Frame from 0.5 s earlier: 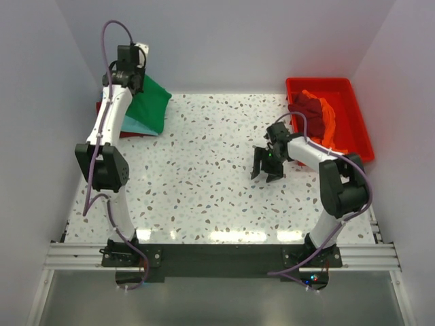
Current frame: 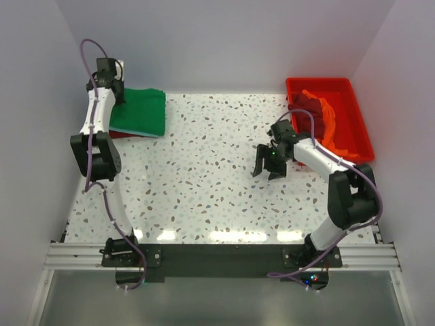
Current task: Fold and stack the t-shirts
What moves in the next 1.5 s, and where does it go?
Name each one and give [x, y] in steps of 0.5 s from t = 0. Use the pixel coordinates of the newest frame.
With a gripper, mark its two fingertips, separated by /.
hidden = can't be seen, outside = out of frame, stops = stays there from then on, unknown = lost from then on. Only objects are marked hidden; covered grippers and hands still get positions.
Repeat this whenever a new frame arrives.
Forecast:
robot's left gripper: [116, 103]/[116, 103] [90, 101]/[113, 98] [114, 111]/[140, 109] [160, 163]/[185, 163]
robot's right gripper: [254, 176]/[268, 179] [256, 175]/[271, 178] [258, 163]/[274, 166] [259, 162]/[275, 164]

